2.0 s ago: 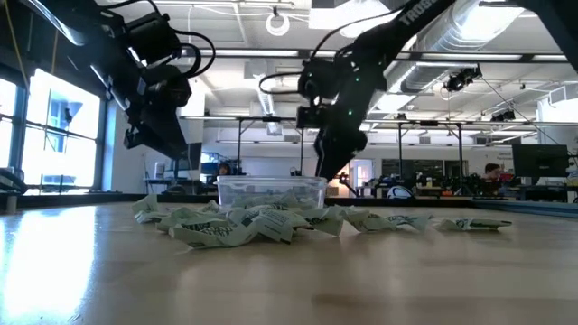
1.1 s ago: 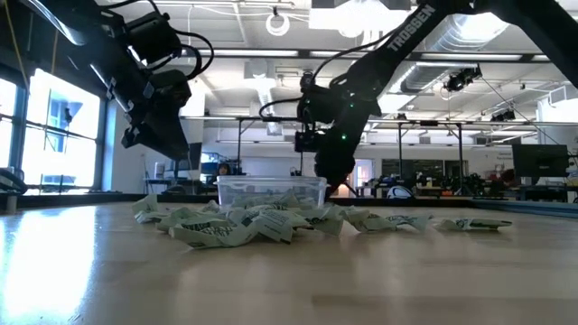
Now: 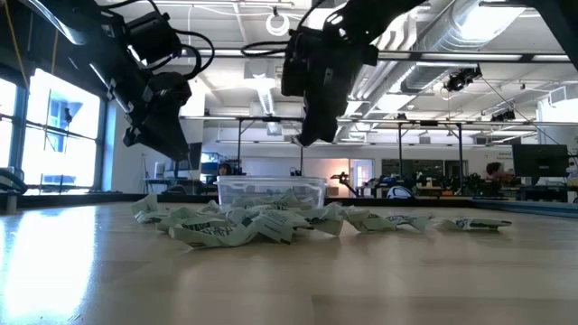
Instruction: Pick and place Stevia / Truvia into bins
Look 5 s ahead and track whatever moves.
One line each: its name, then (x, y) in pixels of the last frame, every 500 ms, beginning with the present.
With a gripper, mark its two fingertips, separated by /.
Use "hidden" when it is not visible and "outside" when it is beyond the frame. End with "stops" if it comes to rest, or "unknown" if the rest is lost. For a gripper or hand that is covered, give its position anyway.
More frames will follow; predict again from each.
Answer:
green sweetener packet: (297, 141) (303, 192) stops
robot's left gripper: (182, 160)/(189, 152) (182, 159)/(188, 150) (180, 161)/(184, 153) (179, 161)/(184, 154) (180, 160)/(185, 154) (183, 175)/(188, 167) (188, 172)/(193, 164) stops
robot's right gripper: (301, 144)/(301, 144) (307, 166)/(308, 169) (347, 206)/(356, 208) (345, 217)/(354, 214) (327, 165)/(328, 166) (294, 152)/(301, 164) (330, 188)/(324, 184) (338, 214)/(332, 211) (350, 211)/(350, 211) (279, 137)/(280, 138) (279, 159)/(281, 165)

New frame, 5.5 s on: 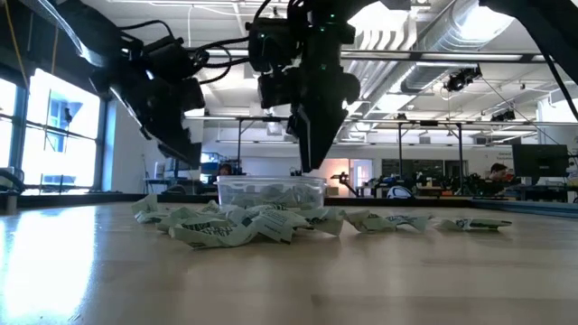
green sweetener packet: (210, 208) (210, 208) (210, 208) (206, 209) (220, 184) (251, 156) (259, 186) (260, 192) stops
green sweetener packet: (472, 224) (472, 224) (472, 224) (472, 224) (472, 224) (472, 224) (472, 224) (472, 224) (472, 224) (463, 222) (399, 196)
robot's left gripper: (201, 166)/(197, 157) (216, 197)/(209, 197) (221, 201)/(207, 207) (211, 220)/(201, 223) (209, 187)/(208, 187) (262, 141)/(262, 140) (263, 167)/(262, 163) (248, 157)/(249, 154) (237, 130)/(237, 126) (224, 121)/(223, 118) (206, 130)/(206, 127)
robot's right gripper: (315, 167)/(308, 173) (365, 164)/(354, 169) (379, 154)/(372, 155) (381, 156)/(373, 156) (376, 157)/(371, 156) (375, 167)/(365, 168) (379, 165)/(366, 169) (473, 172)/(448, 182) (486, 214)/(468, 219) (477, 243)/(458, 237) (407, 218)/(407, 218)

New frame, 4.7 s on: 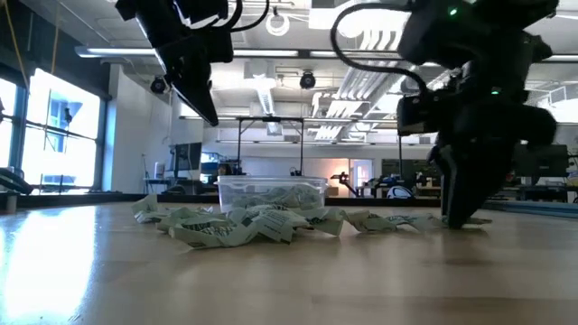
green sweetener packet: (458, 221) (357, 178) (300, 165) (296, 191) stops
robot's left gripper: (217, 125)/(217, 122) (195, 136)/(195, 135) (172, 157)/(174, 152) (181, 171)/(186, 163) (190, 207)/(202, 198) (204, 222)/(210, 225) (202, 210)/(202, 211) (263, 124)/(263, 123) (264, 171)/(264, 169) (261, 144)/(272, 129) (211, 97)/(213, 83)
robot's right gripper: (452, 236)/(446, 234) (331, 155)/(331, 155) (282, 163)/(283, 165) (313, 161)/(315, 164) (376, 183)/(371, 179) (387, 181)/(386, 175) (389, 175)/(389, 169) (385, 152)/(387, 149) (397, 165)/(387, 167) (398, 161)/(376, 165) (400, 209)/(405, 206)

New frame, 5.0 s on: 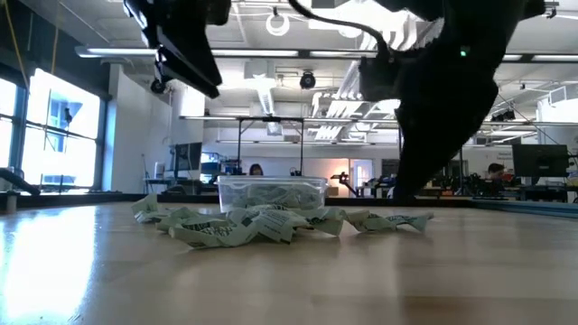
green sweetener packet: (406, 222) (405, 220) (343, 163) (299, 156) (296, 175) stops
green sweetener packet: (145, 205) (145, 205) (145, 205) (145, 205) (145, 205) (170, 184) (210, 149) (244, 128) (251, 162) (256, 190) (256, 190)
robot's left gripper: (215, 98)/(219, 84) (163, 88)/(159, 77) (109, 115)/(112, 110) (100, 158)/(106, 145) (126, 184)/(123, 170) (160, 211)/(155, 210) (166, 201)/(166, 201) (254, 146)/(256, 143) (222, 148)/(228, 128) (194, 192)/(179, 190) (184, 225)/(172, 226)
robot's right gripper: (399, 203)/(403, 202) (409, 250)/(416, 244) (367, 179)/(367, 179) (297, 158)/(302, 162) (293, 135)/(306, 149) (332, 132)/(340, 140) (345, 120)/(350, 121) (354, 113)/(358, 112) (354, 118)/(355, 117) (347, 119)/(350, 120) (349, 120)/(353, 122)

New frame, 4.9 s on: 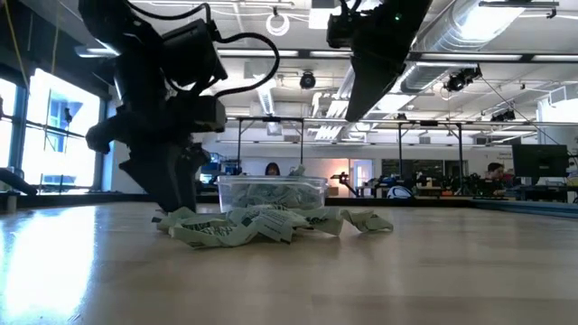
green sweetener packet: (368, 221) (368, 221) (368, 221) (368, 221) (368, 221) (375, 221) (357, 177) (303, 138) (289, 180) (289, 185) (289, 187)
robot's left gripper: (189, 224)/(173, 226) (172, 164)/(169, 162) (260, 165)/(261, 162) (222, 142)/(223, 137) (161, 56)/(161, 48) (141, 39)/(140, 29) (137, 44)/(137, 35) (141, 86)/(142, 79) (151, 86)/(153, 77) (159, 101)/(160, 94) (185, 179)/(179, 175)
robot's right gripper: (349, 120)/(352, 122) (354, 123)/(354, 122) (341, 119)/(343, 120) (352, 112)/(345, 116) (388, 187)/(356, 188) (376, 224)/(356, 221) (388, 203)/(387, 204) (276, 127)/(279, 133) (289, 185)/(292, 188) (281, 131)/(283, 135) (362, 128)/(356, 130)

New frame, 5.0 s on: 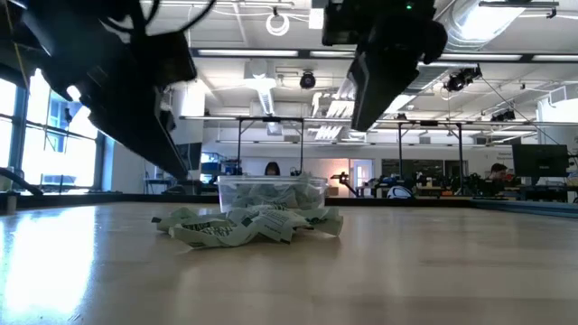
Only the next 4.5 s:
green sweetener packet: (192, 216) (192, 216) (210, 202) (234, 185) (260, 172) (264, 190) stops
green sweetener packet: (275, 212) (275, 212) (281, 212) (287, 212) (287, 212) (287, 212) (288, 207) (290, 184) (280, 154) (278, 182)
green sweetener packet: (320, 221) (320, 221) (317, 224) (315, 227) (315, 227) (315, 227) (319, 226) (338, 225) stops
robot's left gripper: (185, 179)/(179, 175) (200, 208)/(181, 203) (218, 236)/(212, 233) (239, 172)/(238, 169) (265, 177)/(267, 174) (223, 137)/(224, 122) (167, 125)/(164, 115) (157, 123)/(154, 113) (165, 120)/(164, 111) (152, 147)/(138, 138)
robot's right gripper: (362, 128)/(356, 130) (386, 111)/(386, 114) (392, 125)/(392, 125) (395, 124)/(393, 120) (407, 168)/(401, 162) (331, 155)/(322, 158) (306, 214)/(303, 212) (329, 216)/(329, 216) (294, 149)/(294, 149) (305, 154)/(307, 162)

